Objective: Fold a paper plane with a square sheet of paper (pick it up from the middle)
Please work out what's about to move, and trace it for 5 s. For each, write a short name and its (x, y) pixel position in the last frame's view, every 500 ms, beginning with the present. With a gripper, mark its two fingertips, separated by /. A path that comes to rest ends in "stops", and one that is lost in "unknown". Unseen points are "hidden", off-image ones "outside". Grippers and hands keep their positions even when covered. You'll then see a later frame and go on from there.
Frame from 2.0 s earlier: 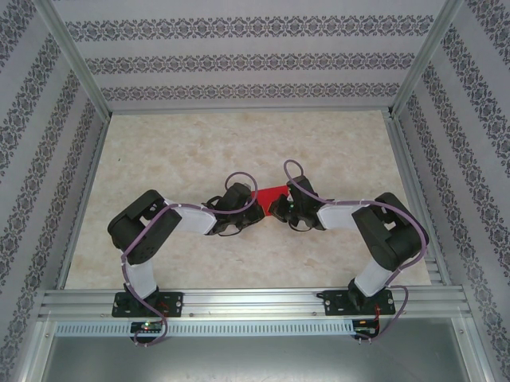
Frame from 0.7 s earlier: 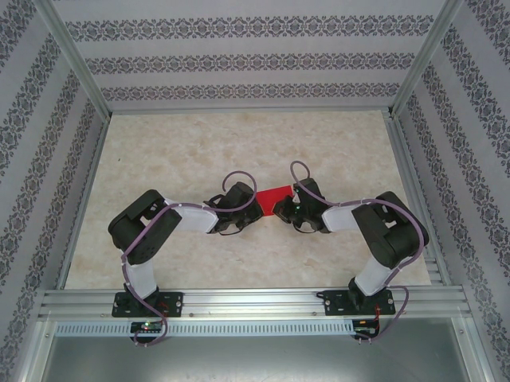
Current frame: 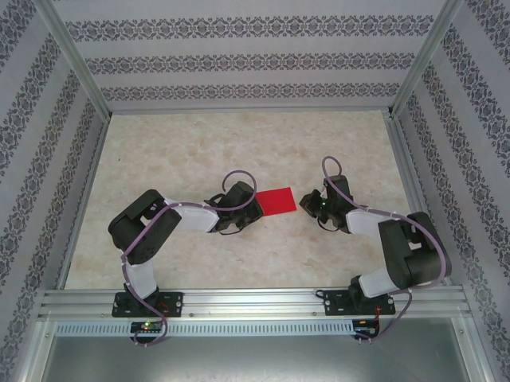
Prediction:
robot's left gripper: (259, 214)/(259, 214) (260, 213)/(261, 213) (263, 213)/(264, 212) (259, 211)/(259, 211) (244, 214)/(245, 214) (230, 207)/(232, 206) (194, 190)/(212, 181) (172, 190)/(198, 179) (178, 194)/(203, 183) (190, 193)/(213, 183) (200, 202)/(220, 191)
robot's right gripper: (300, 204)/(300, 204) (273, 206)/(273, 206) (273, 208)/(273, 208) (272, 207)/(272, 207) (272, 207)/(272, 207) (275, 205)/(275, 205) (246, 189)/(249, 189) (236, 206)/(239, 206) (260, 204)/(274, 205) (275, 192)/(287, 196) (254, 184)/(266, 185)

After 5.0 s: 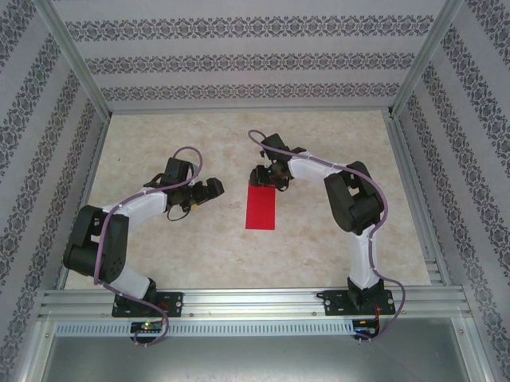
robot's left gripper: (200, 203)/(220, 192) (210, 212)/(224, 203) (201, 212)/(215, 202) (199, 214)/(214, 203) (199, 214)/(214, 203) (201, 216)/(215, 205) (206, 214)/(219, 203) (233, 209)/(242, 201) (248, 204)/(254, 197) stops
robot's right gripper: (253, 184)/(266, 185) (250, 197)/(268, 195) (243, 221)/(263, 213) (245, 225)/(265, 217) (246, 223)/(265, 217) (246, 223)/(265, 217) (248, 222)/(265, 217) (250, 218)/(264, 217) (250, 218)/(264, 217) (252, 212)/(267, 212) (259, 199)/(264, 199)

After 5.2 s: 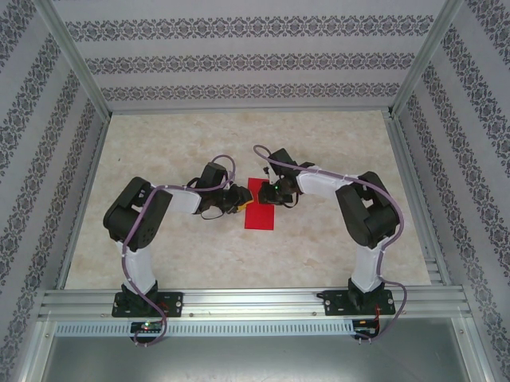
robot's left gripper: (248, 205)/(253, 201) (250, 215)/(254, 211) (257, 212)/(260, 209) (258, 210)/(264, 205) (259, 209)/(264, 205) (260, 209)/(263, 206) (262, 205)/(266, 202) (262, 208)/(266, 205) stops
robot's right gripper: (261, 202)/(265, 203) (263, 203)/(267, 204) (263, 203)/(267, 204) (264, 196)/(271, 199) (267, 197)/(275, 201) (266, 204)/(268, 205) stops

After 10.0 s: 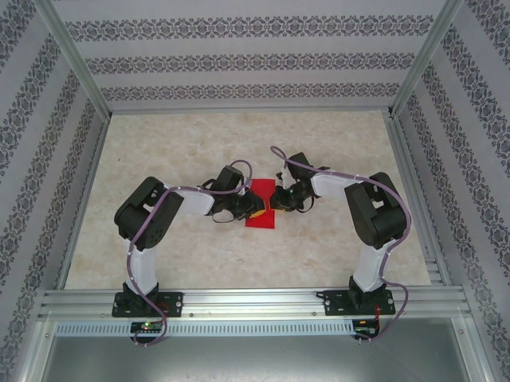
robot's left gripper: (261, 213)/(264, 210) (261, 213)/(264, 211) (262, 213)/(264, 211) (261, 213)/(263, 211) (261, 213)/(263, 212) (261, 213)/(263, 211) (261, 213)/(263, 211) (261, 213)/(263, 211) (261, 213)/(263, 211) (260, 212)/(262, 210) (253, 205)/(255, 204)
robot's right gripper: (271, 208)/(274, 209) (269, 211)/(270, 211) (265, 224)/(266, 224) (267, 224)/(268, 224) (265, 222)/(266, 223) (264, 219)/(265, 219) (267, 225)/(268, 225) (273, 231)/(274, 231) (267, 220)/(269, 220) stops

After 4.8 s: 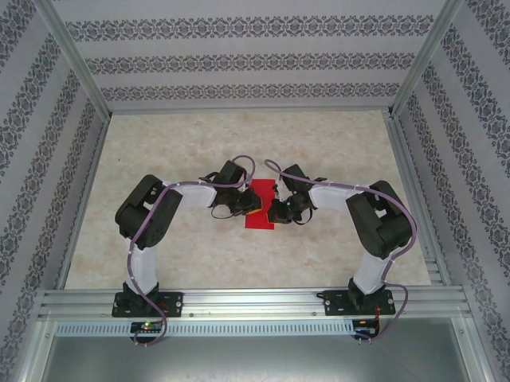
robot's left gripper: (257, 210)/(260, 208) (246, 200)/(249, 198) (250, 203)/(252, 202) (256, 211)/(257, 210) (256, 210)/(257, 209) (256, 210)/(256, 209) (256, 210)/(257, 209) (255, 206)/(256, 206) stops
robot's right gripper: (270, 223)/(271, 223) (270, 223)/(271, 223) (267, 215)/(268, 215) (262, 214)/(262, 214) (263, 217)/(263, 217) (273, 230)/(273, 230) (267, 217)/(267, 217) (267, 218)/(267, 218) (259, 213)/(259, 213) (260, 216)/(260, 216) (275, 220)/(278, 220)

